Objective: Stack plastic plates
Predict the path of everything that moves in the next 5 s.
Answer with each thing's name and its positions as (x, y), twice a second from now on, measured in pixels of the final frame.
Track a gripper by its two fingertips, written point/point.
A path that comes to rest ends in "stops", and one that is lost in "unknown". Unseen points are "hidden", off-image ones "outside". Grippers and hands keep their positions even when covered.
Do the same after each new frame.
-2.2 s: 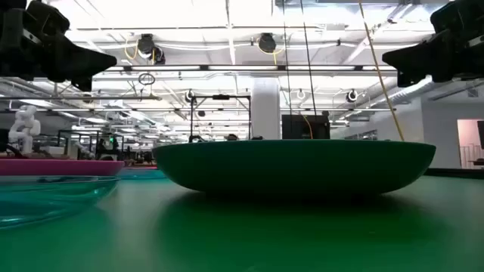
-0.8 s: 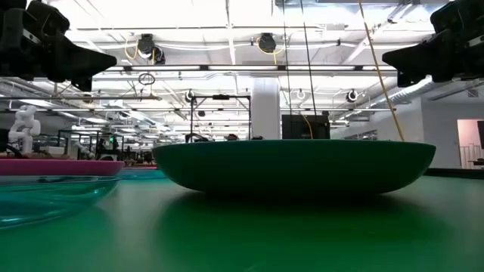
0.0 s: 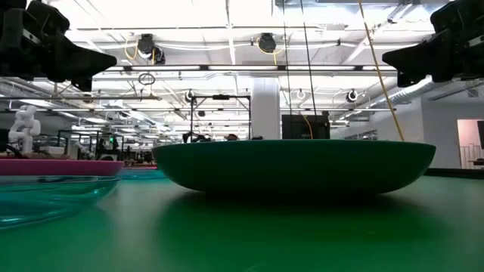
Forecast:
robot's left gripper: (114, 61)/(113, 61) (114, 61)/(113, 61) (114, 61)/(113, 61) (114, 61)/(113, 61) (114, 61)/(113, 61) (114, 61)/(113, 61) (114, 61)/(113, 61) (114, 61)/(113, 60) (114, 59)/(114, 58) (108, 29)/(107, 28) outside
robot's right gripper: (386, 66)/(385, 66) (386, 66)/(385, 66) (384, 66)/(384, 66) (386, 45)/(386, 45) (385, 8)/(385, 8) outside outside outside (372, 4)/(372, 4) (385, 40)/(385, 40) (399, 79)/(399, 79)

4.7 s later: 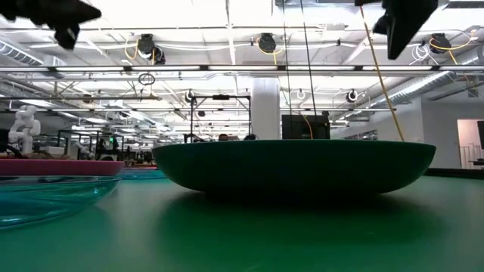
robot's left gripper: (101, 11)/(100, 10) outside outside (162, 3)/(162, 1) (179, 6)/(179, 4) (178, 13)/(178, 10) (177, 12)/(177, 10) (179, 13)/(179, 11) stops
robot's right gripper: (391, 55)/(391, 55) (413, 98)/(413, 98) (424, 112)/(424, 112) (439, 97)/(439, 97) outside/(469, 102) outside/(474, 150) outside/(468, 177) outside/(482, 181) outside outside outside

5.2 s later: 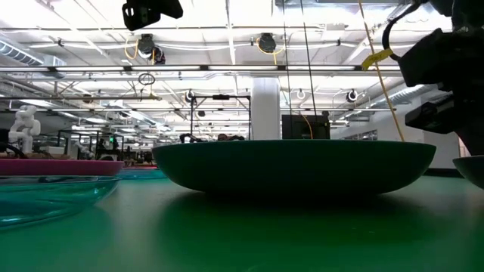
grey plastic plate: (474, 171) (479, 167) hidden (452, 9) hidden hidden (321, 3) (318, 23) (315, 42) (307, 80) (294, 103)
robot's right gripper: outside outside outside outside outside outside (359, 17)/(359, 17) (345, 46)/(345, 46) (348, 80)/(348, 80) (343, 100)/(344, 100) (334, 114)/(335, 114)

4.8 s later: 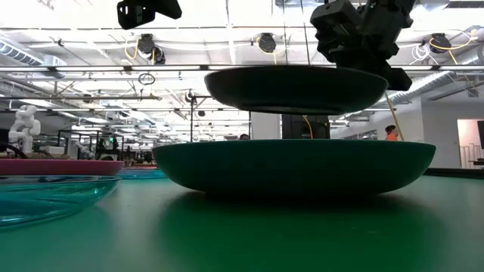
grey plastic plate: (296, 90) (290, 122) (288, 144) hidden hidden hidden hidden hidden hidden hidden hidden
robot's left gripper: (179, 16)/(180, 14) (179, 19)/(179, 17) (178, 20)/(178, 18) (177, 21)/(178, 19) (177, 21)/(178, 19) (177, 21)/(178, 19) (178, 22)/(178, 20) (147, 45)/(147, 44) (97, 77)/(98, 75) (59, 120)/(61, 118) (46, 145)/(48, 144)
robot's right gripper: (339, 103)/(339, 104) (336, 126)/(337, 126) (333, 136)/(334, 136) (340, 157)/(340, 157) (339, 158)/(346, 161) (333, 148)/(344, 153) (332, 147)/(337, 150) (325, 117)/(335, 124) (333, 82)/(340, 91) (357, 80)/(361, 88) (365, 80)/(368, 88)

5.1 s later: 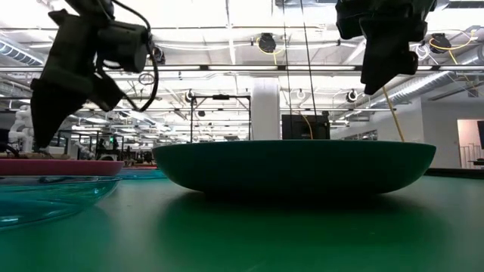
pink plastic plate: (53, 172) (53, 172) (51, 154) (58, 168) (71, 164) (100, 123) (137, 64) (166, 27) (180, 20) (210, 21) (249, 39)
robot's left gripper: (40, 150)/(41, 149) (39, 167)/(41, 167) (38, 180)/(39, 180) (36, 178)/(37, 178) (69, 158)/(70, 157) (89, 122)/(89, 122) (118, 77)/(118, 76) (136, 50)/(137, 49) (141, 45)/(142, 44) (165, 51)/(166, 50) (191, 71)/(192, 70)
robot's right gripper: (365, 80)/(368, 88) (365, 80)/(368, 88) (364, 80)/(367, 89) (360, 81)/(363, 89) (360, 81)/(363, 89) (360, 82)/(363, 89) (360, 81)/(363, 89) (372, 55)/(373, 62) (385, 26)/(385, 26) (389, 17)/(389, 17) (394, 19)/(394, 19)

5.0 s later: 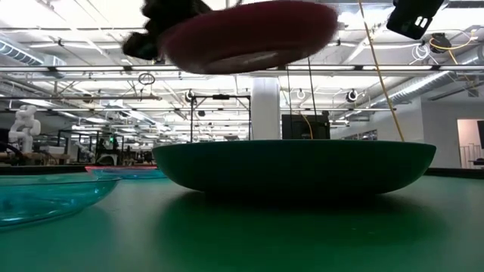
pink plastic plate: (249, 39) (289, 82) (305, 104) (305, 115) (300, 124) (296, 132) (286, 155) (287, 159) (287, 160) hidden hidden
robot's left gripper: (191, 71)/(192, 70) (213, 105)/(214, 104) (220, 112)/(222, 111) (232, 132)/(233, 131) (227, 140)/(229, 138) (207, 127)/(210, 126) (213, 152)/(215, 151) (214, 152)/(217, 151) (205, 154)/(221, 150) (233, 81)/(244, 74) (223, 89)/(230, 83)
robot's right gripper: (394, 19)/(394, 19) (395, 24)/(395, 24) (391, 20)/(391, 20) (398, 18)/(398, 18) (398, 18)/(398, 18) (398, 18)/(398, 18) (397, 17)/(397, 17) (397, 17)/(397, 17) (397, 17)/(397, 17) (386, 22)/(386, 22) (374, 31)/(374, 31)

